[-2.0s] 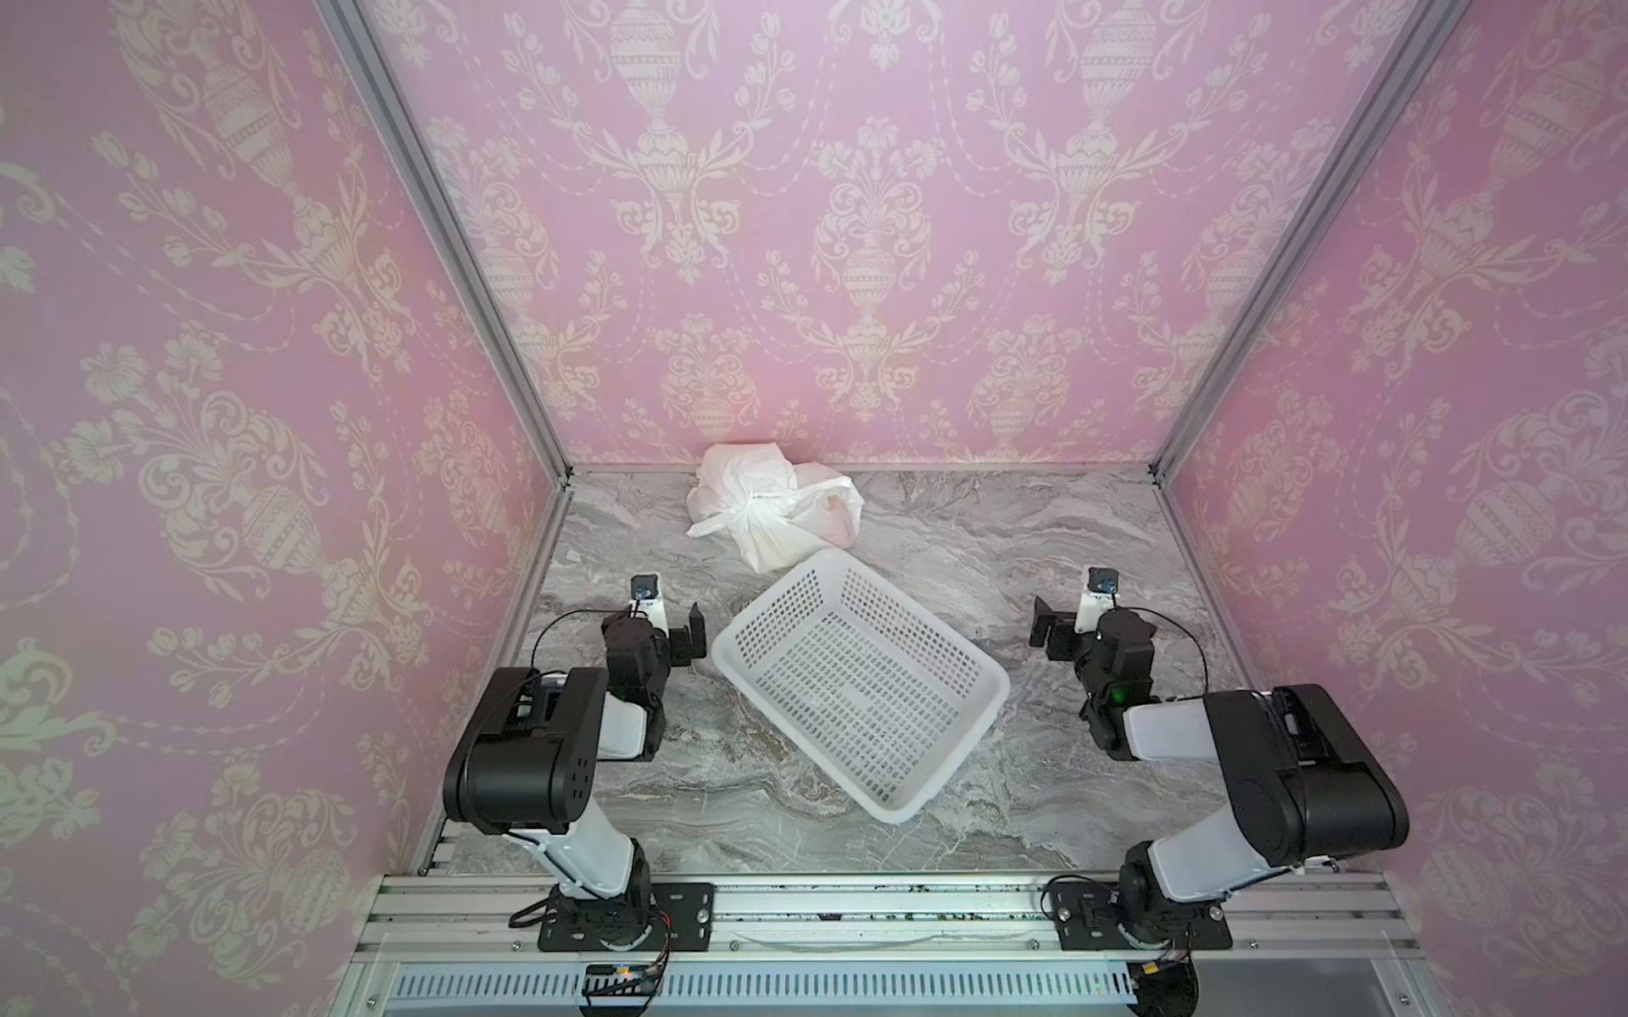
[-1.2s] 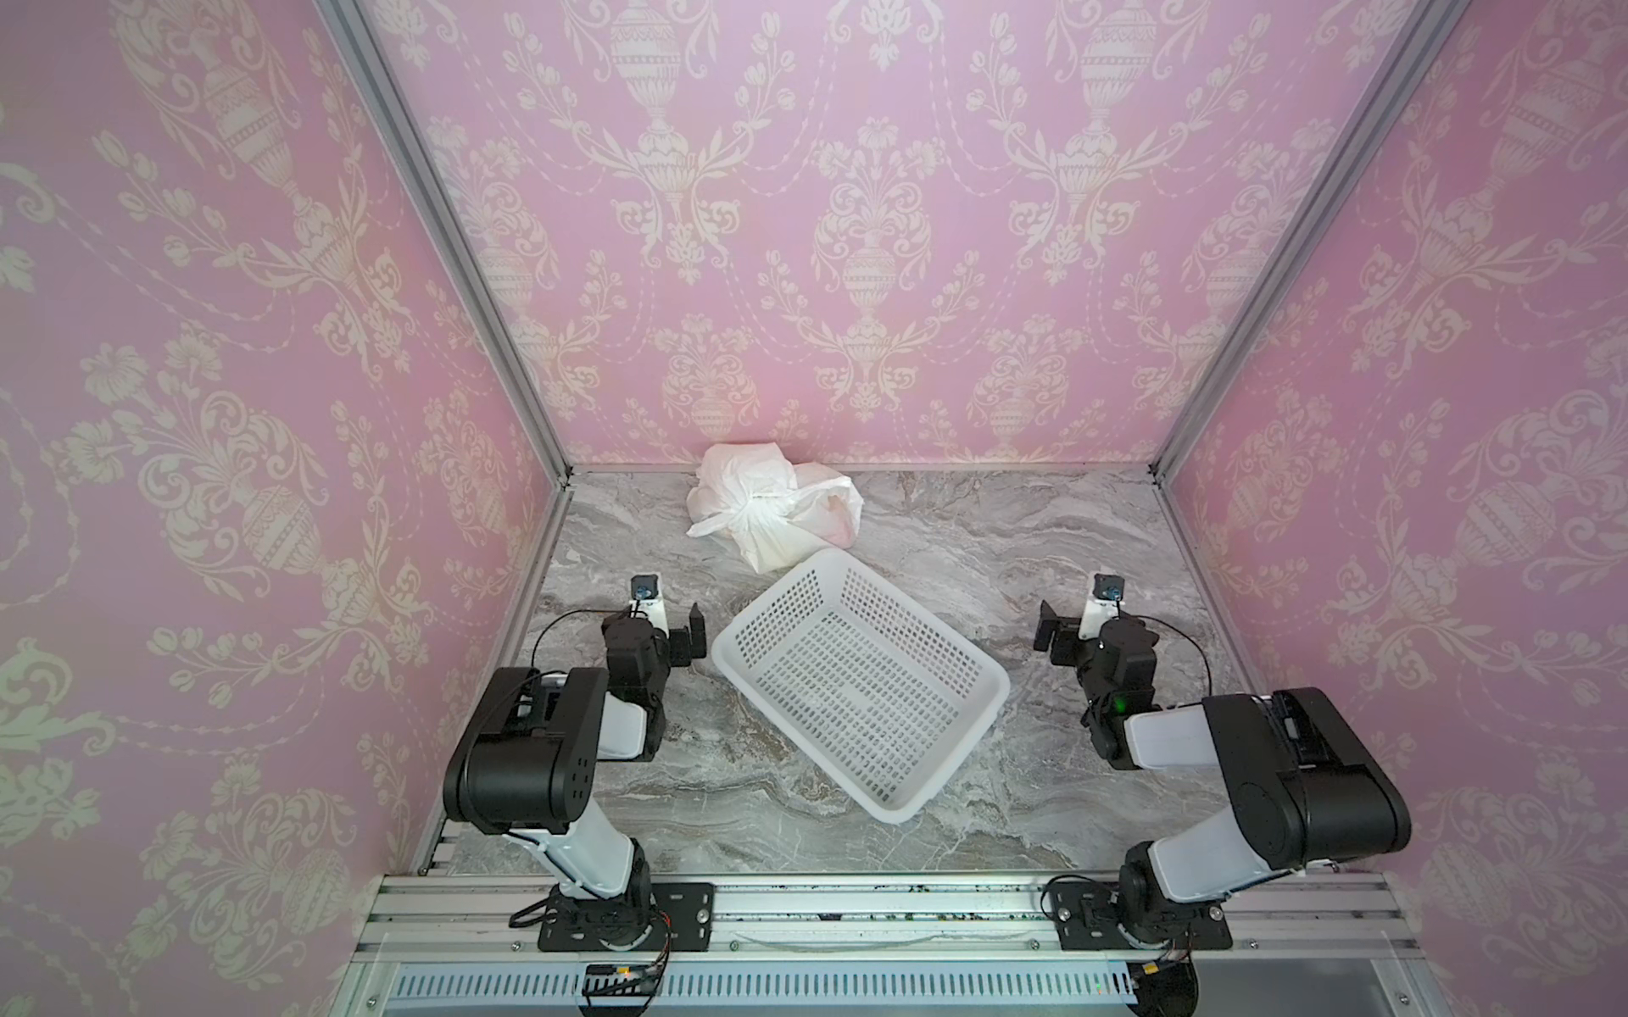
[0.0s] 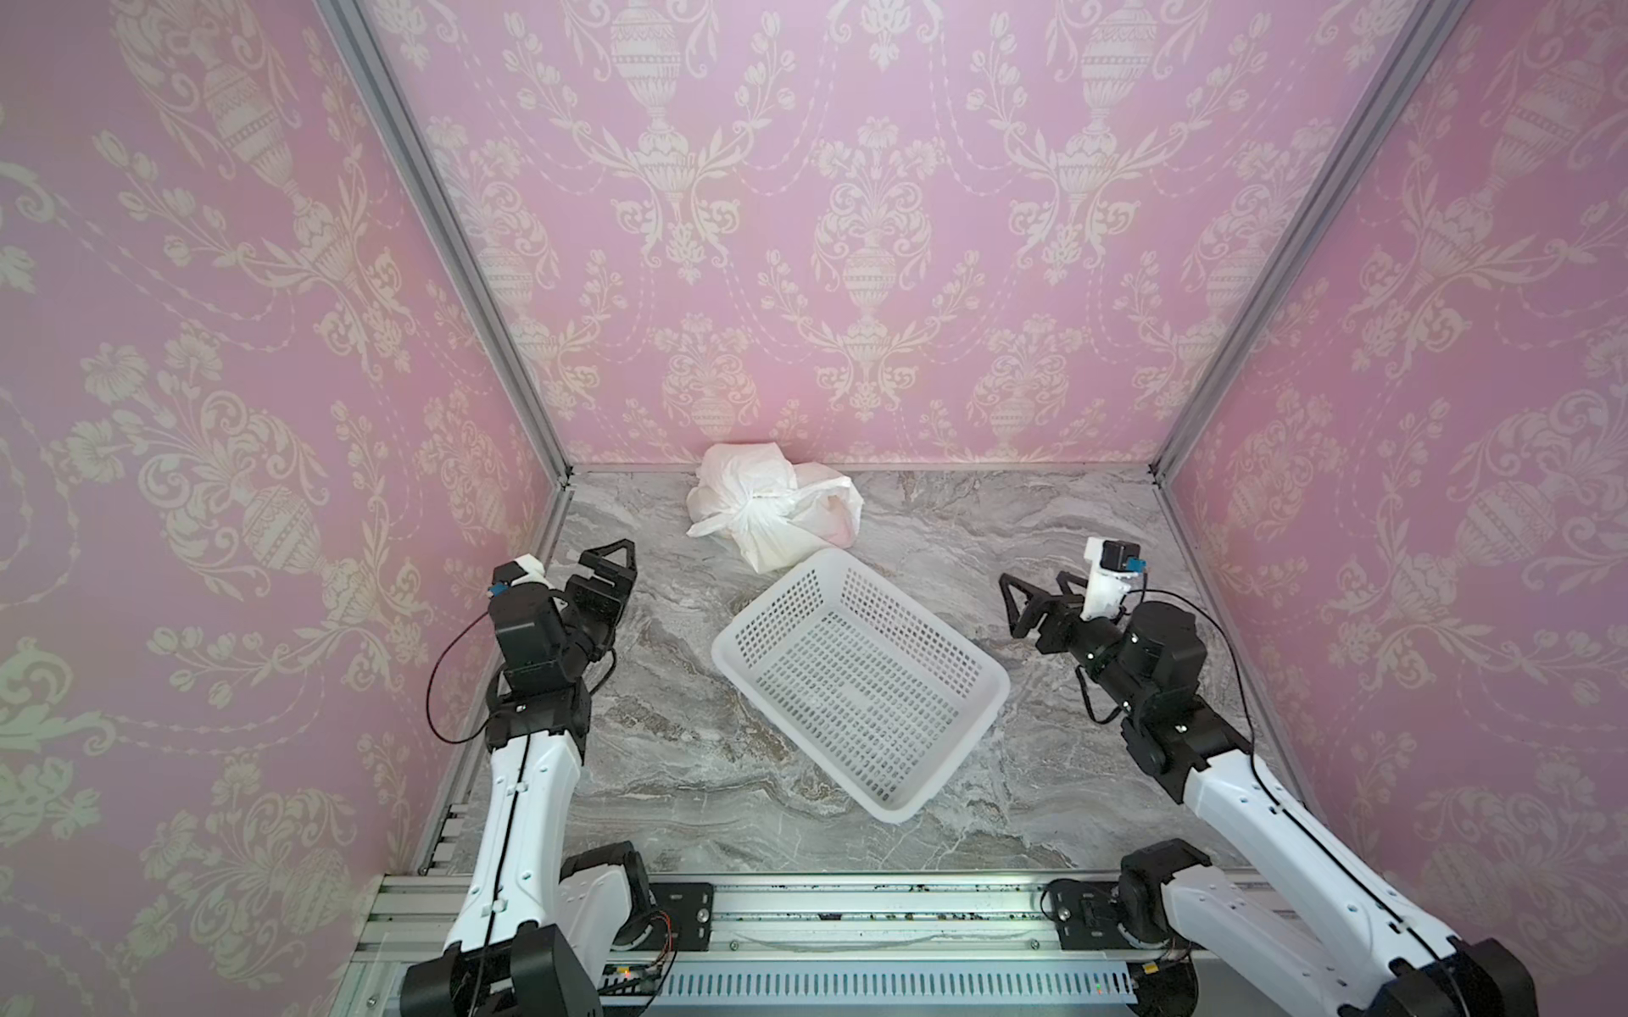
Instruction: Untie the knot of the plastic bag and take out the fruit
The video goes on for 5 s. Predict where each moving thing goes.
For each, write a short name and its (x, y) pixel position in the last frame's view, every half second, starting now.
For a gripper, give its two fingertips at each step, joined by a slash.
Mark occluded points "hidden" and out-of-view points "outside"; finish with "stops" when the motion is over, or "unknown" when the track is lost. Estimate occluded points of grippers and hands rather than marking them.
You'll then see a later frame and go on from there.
white perforated plastic basket: (860, 681) (869, 675) (878, 669) (897, 650) (949, 597) (972, 597) stops
robot's left gripper: (614, 594)/(630, 544) (614, 625)/(648, 581) stops
robot's right gripper: (1002, 578)/(1055, 577) (906, 599)/(961, 583) (888, 611)/(935, 596) (950, 596)/(970, 594) (1038, 593)/(1046, 596) (1053, 593)/(1081, 605) (944, 583)/(986, 579) (781, 555)/(834, 536) (752, 546)/(805, 526) (789, 547)/(791, 547) (790, 547)/(801, 542)

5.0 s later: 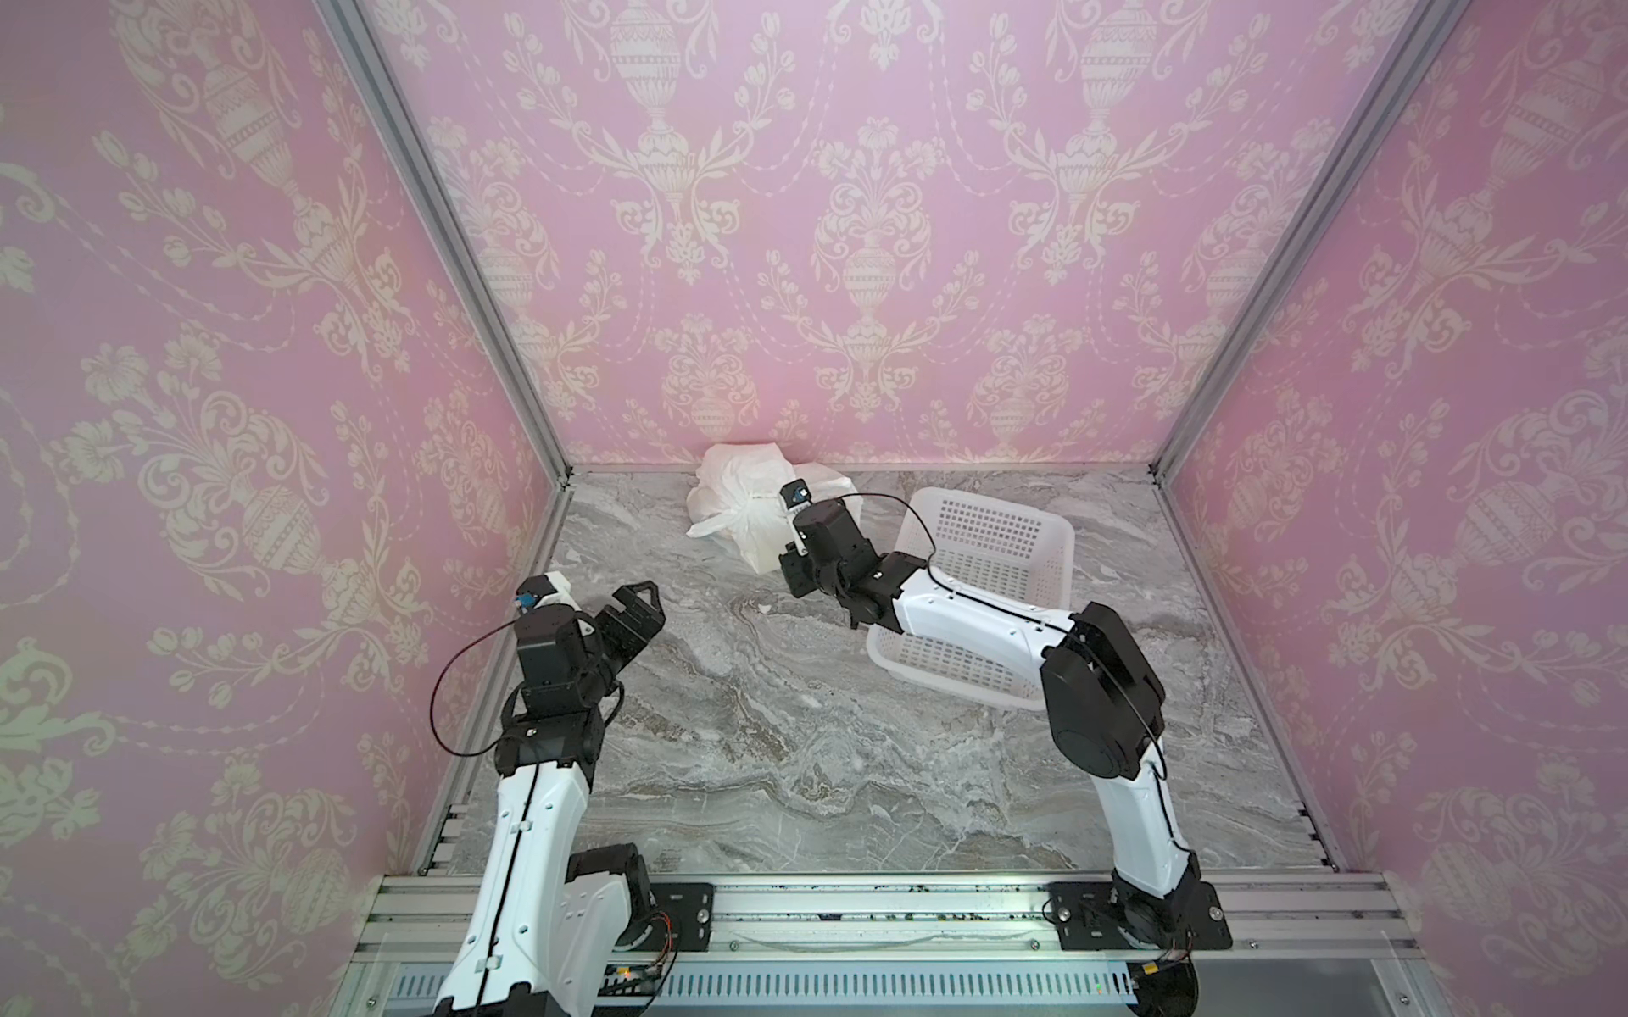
white plastic bag of fruit: (773, 506) (773, 506) (778, 525) (783, 554) (786, 581) (787, 589) (788, 596) (769, 602) (750, 604) (744, 605) (740, 613)
robot's left gripper: (615, 626)/(654, 586) (616, 626)/(656, 586) (620, 624)/(657, 587) (691, 605)/(735, 585) (710, 608)/(757, 592) (721, 601)/(762, 588) (741, 596)/(742, 596) (700, 589)/(701, 589) (659, 600)/(661, 599) (630, 611)/(631, 610) (619, 618)/(620, 617)
robot's right gripper: (789, 547)/(801, 542) (747, 540)/(788, 521) (792, 559)/(793, 559) (792, 592)/(793, 591) (787, 642)/(788, 641) (781, 648)/(782, 647) (774, 656)/(775, 655) (792, 632)/(792, 631) (827, 605)/(828, 605) (863, 585)/(864, 584) (871, 590)/(881, 586)

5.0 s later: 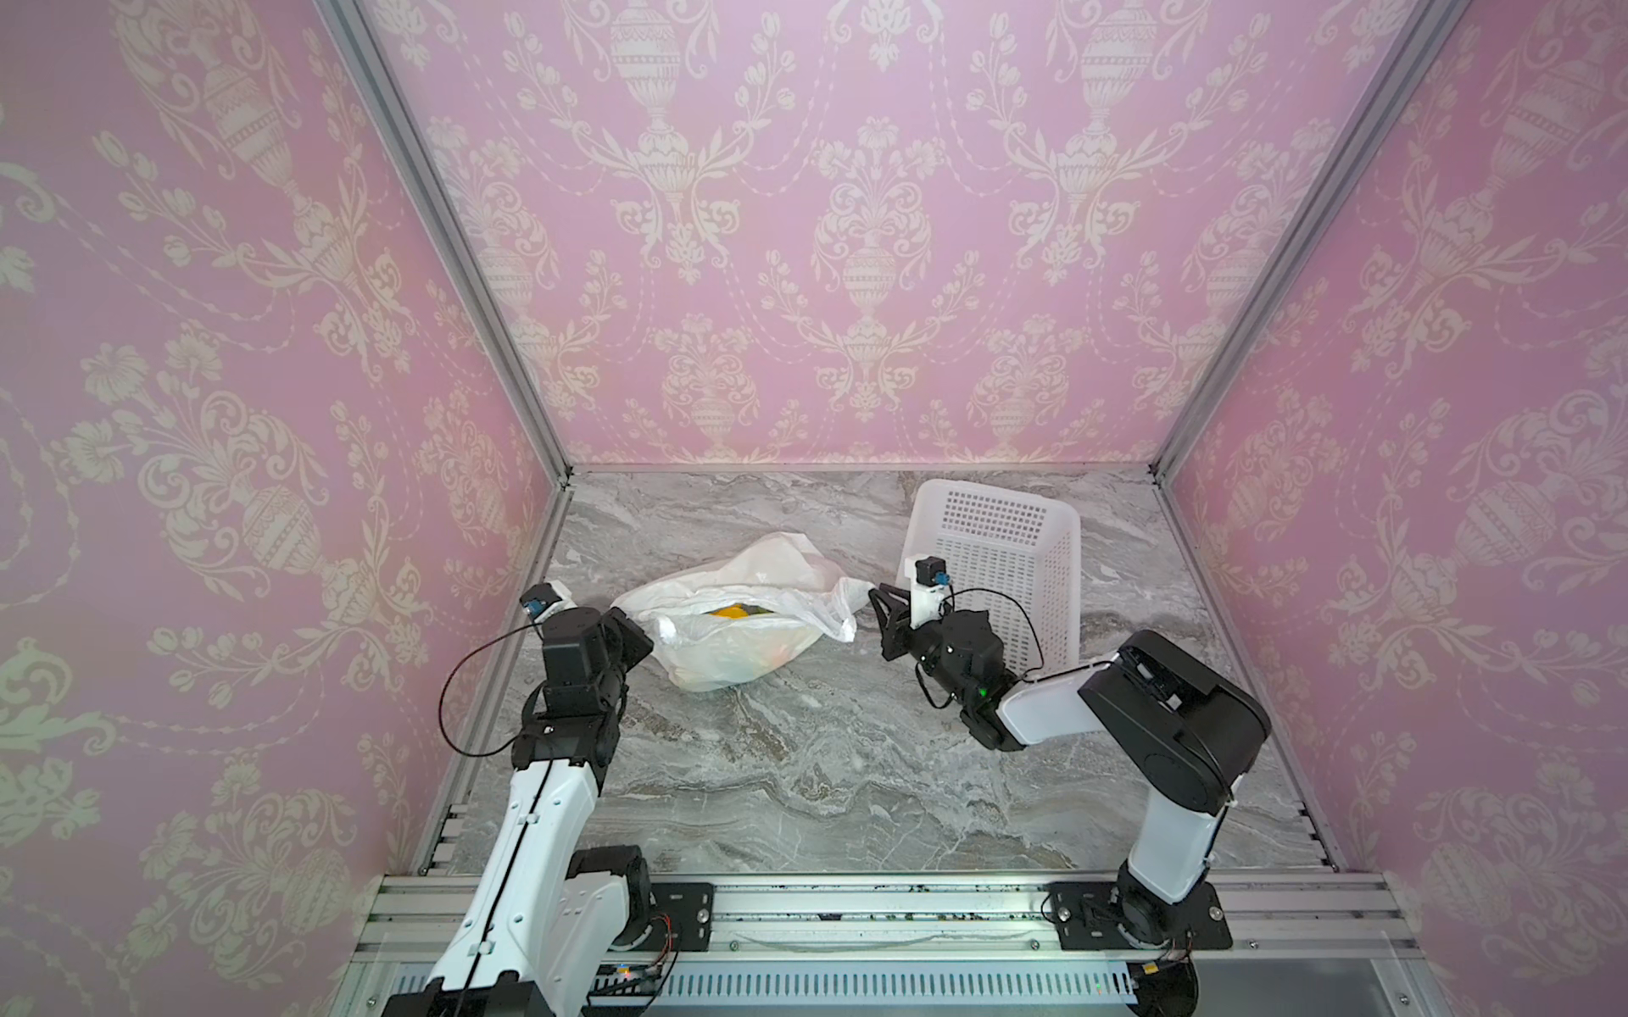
robot's left gripper: (619, 618)/(620, 617) (640, 605)/(641, 604) (637, 611)/(638, 610) (635, 614)/(636, 613) (634, 614)/(635, 612) (633, 612)/(634, 611) (634, 612)/(636, 611) (625, 619)/(650, 599) (558, 605)/(603, 582) (663, 618)/(702, 606) (742, 632)/(805, 636)
robot's right gripper: (871, 590)/(881, 586) (843, 639)/(889, 596) (860, 684)/(896, 623) (843, 723)/(861, 658) (784, 696)/(803, 642) (791, 655)/(831, 601) (807, 637)/(858, 587) (823, 598)/(825, 597) (834, 587)/(835, 586) (864, 576)/(865, 576) (868, 573)/(869, 573)

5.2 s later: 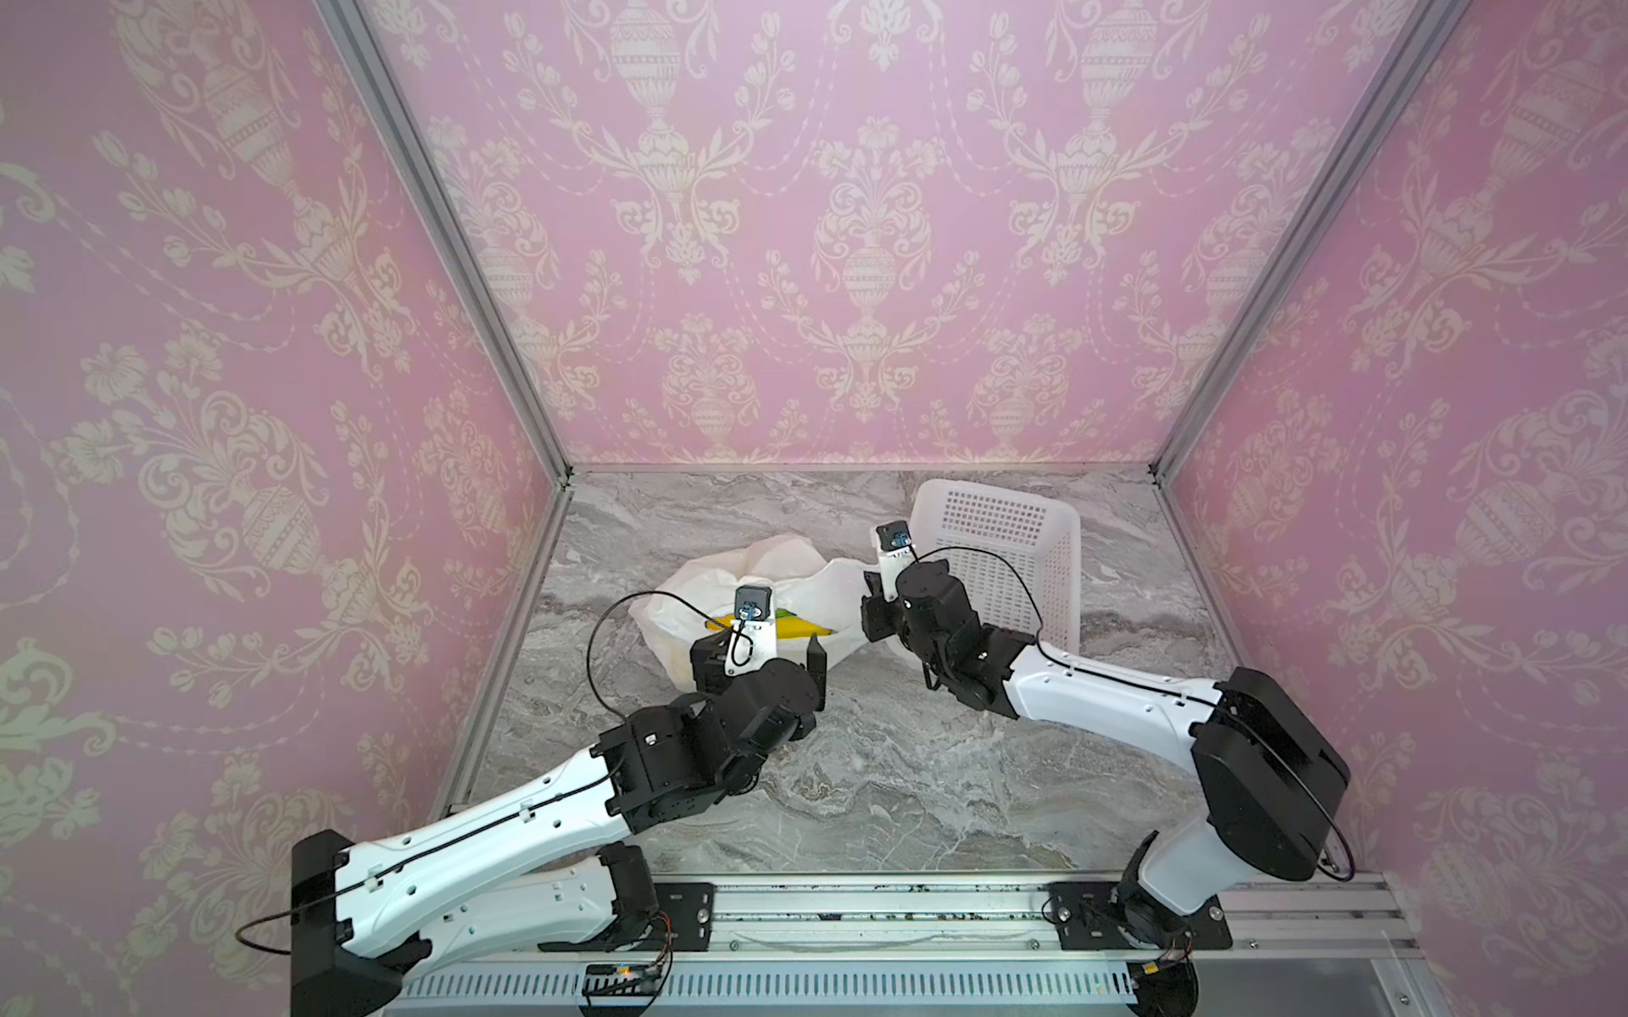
white plastic bag of fruit: (750, 615) (750, 615) (750, 615) (750, 582) (773, 552) (787, 558) (786, 572) (788, 580) stops
robot's left gripper: (735, 632)/(814, 639) (709, 664)/(789, 668) (743, 667)/(764, 667) (690, 554)/(692, 553) (681, 448)/(682, 448) (658, 530)/(689, 522) (592, 406)/(673, 391) (746, 389)/(808, 411) (744, 524)/(788, 571) (751, 496)/(792, 552) (763, 510)/(796, 568)
robot's right gripper: (865, 574)/(867, 574) (867, 576)/(868, 576) (869, 578)/(870, 578) (861, 526)/(862, 525) (877, 427)/(878, 427) (900, 478)/(901, 478) (894, 500)/(944, 502) (893, 568)/(955, 558) (889, 575)/(950, 560) (881, 587)/(940, 565) (880, 590)/(938, 566)

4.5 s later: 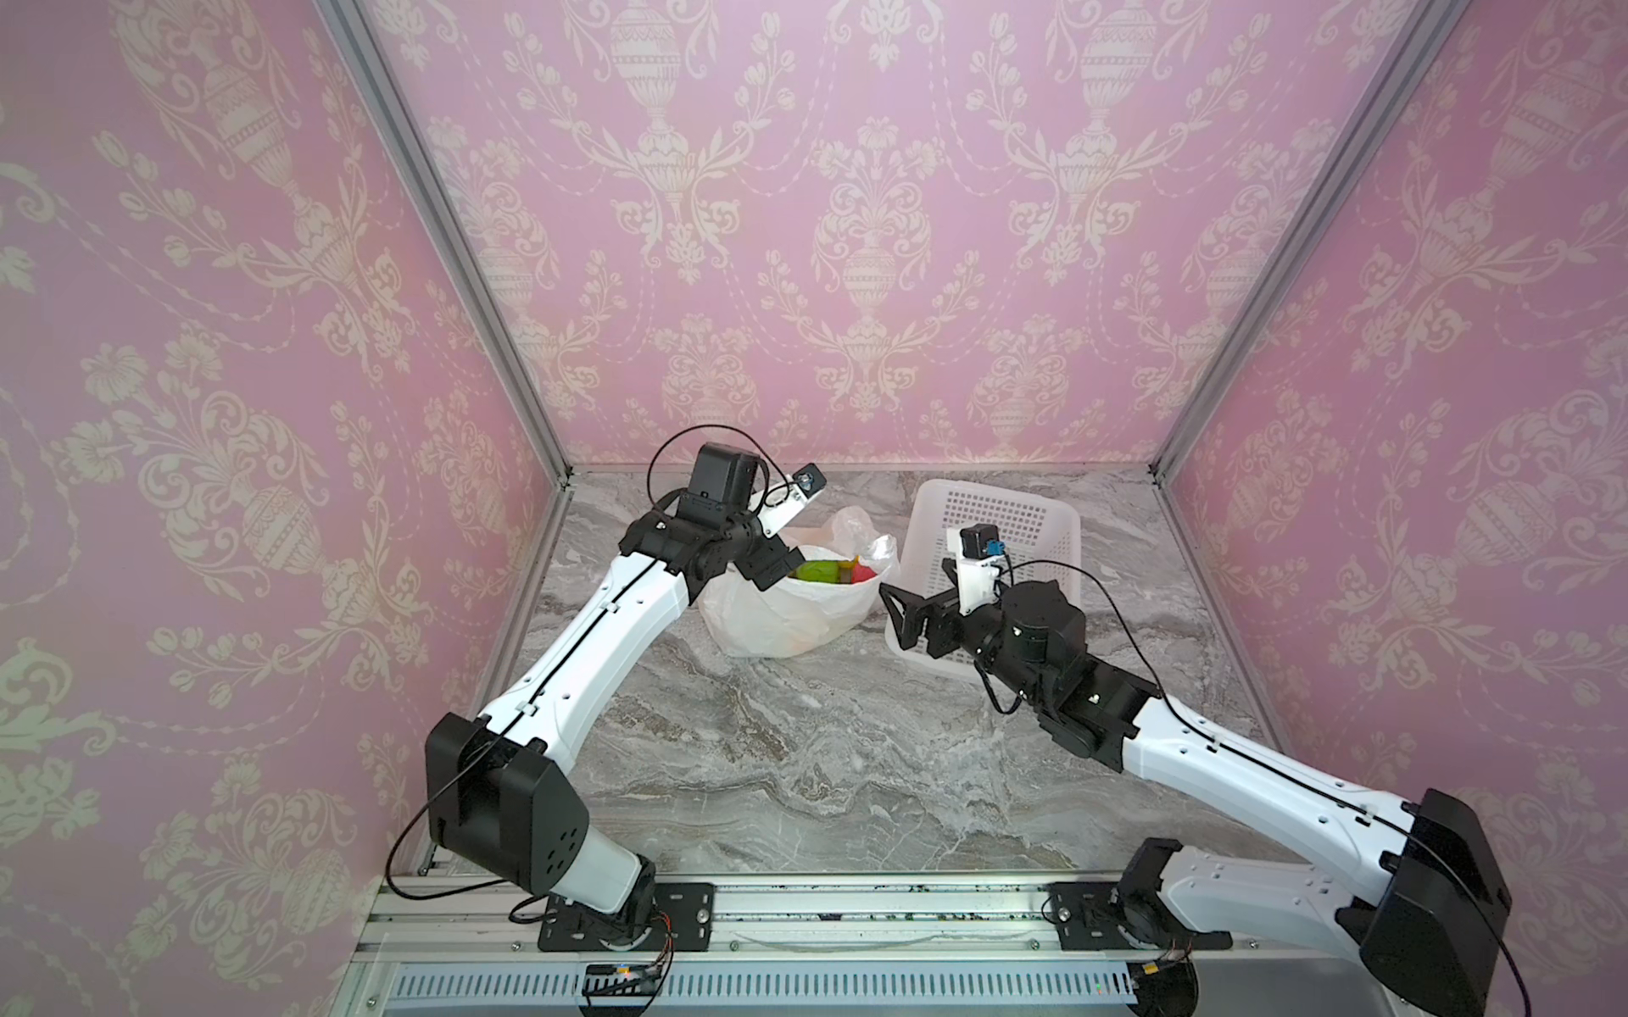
white plastic bag of fruit: (789, 587) (789, 587) (789, 585) (773, 595) (758, 608) (761, 613) (761, 613) (763, 607) (767, 598) (782, 565) (792, 604)
robot's left gripper: (751, 496)/(792, 552) (763, 510)/(796, 568) (786, 524)/(787, 526) (737, 455)/(739, 457) (769, 542)/(770, 544) (777, 557)/(778, 558) (776, 560)/(778, 562) (745, 548)/(788, 580) (737, 521)/(738, 522) (747, 470)/(749, 471) (789, 571)/(790, 572)
robot's right gripper: (881, 587)/(940, 565) (880, 590)/(938, 566) (873, 592)/(931, 569) (848, 589)/(904, 573) (840, 587)/(896, 573) (868, 618)/(923, 573) (822, 631)/(876, 583) (865, 585)/(866, 585) (895, 574)/(896, 574) (890, 555)/(896, 554) (890, 576)/(951, 568)

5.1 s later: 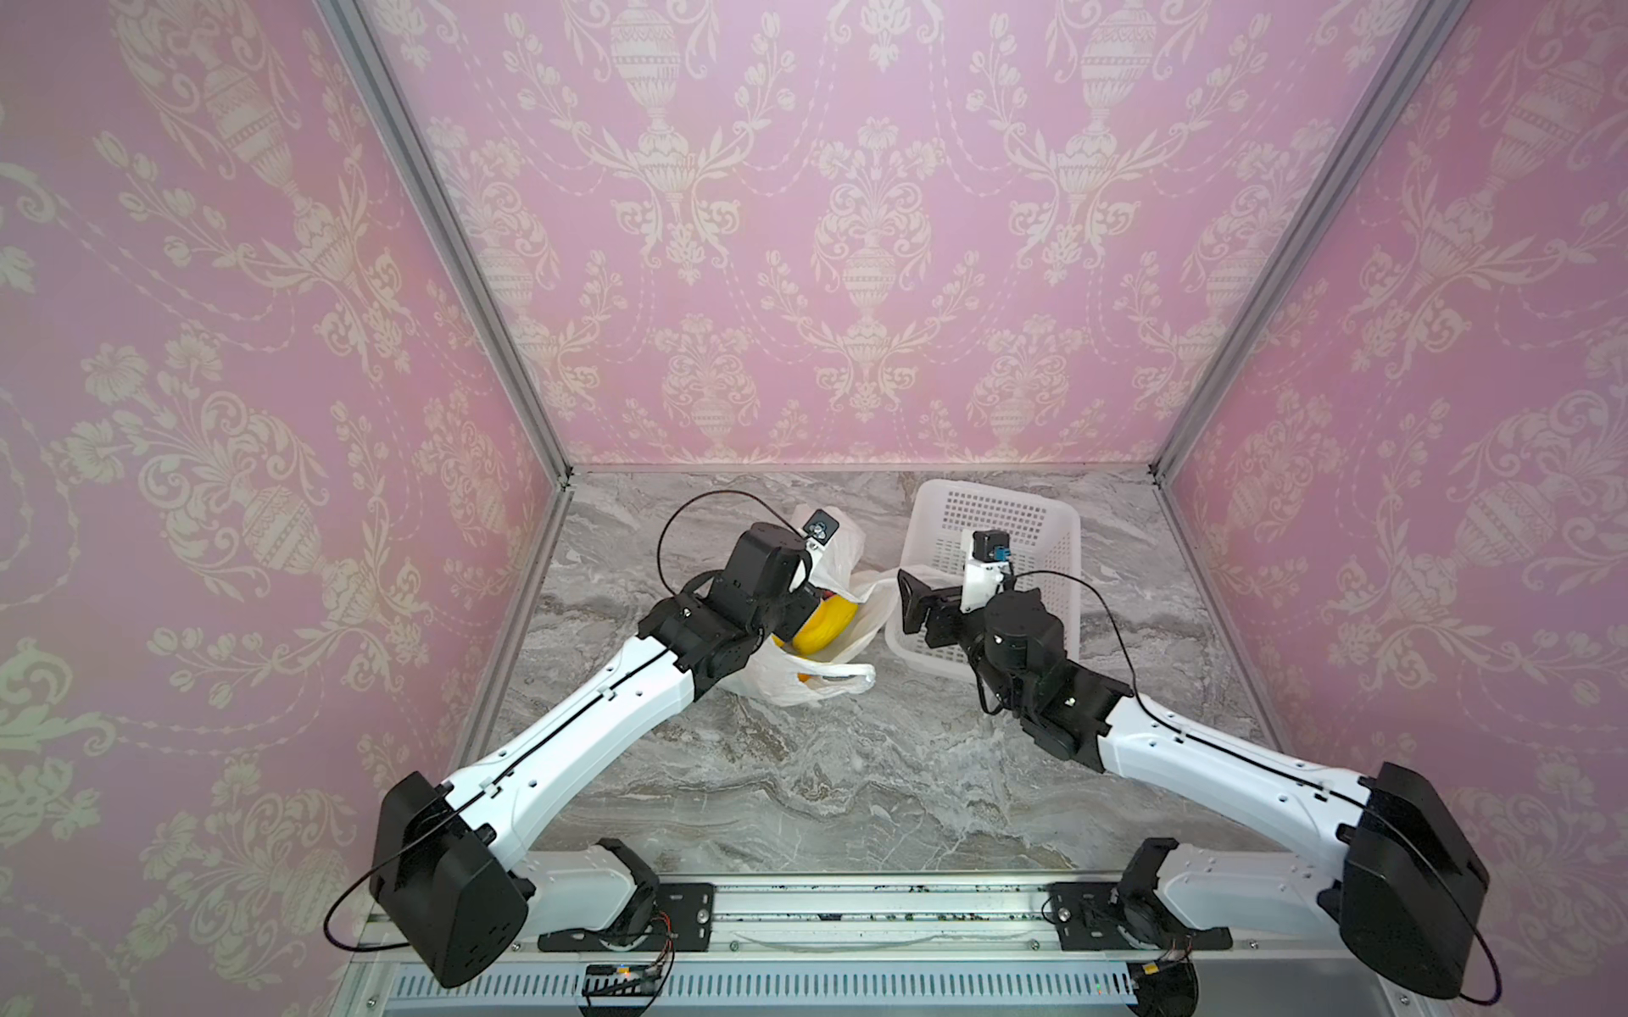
robot's right gripper: (899, 573)/(961, 565) (879, 612)/(926, 593) (794, 625)/(853, 598) (808, 628)/(851, 616) (822, 628)/(851, 612) (817, 665)/(849, 635) (820, 652)/(848, 636) (760, 722)/(799, 696) (741, 700)/(791, 668) (709, 686)/(755, 654) (717, 695)/(750, 671)

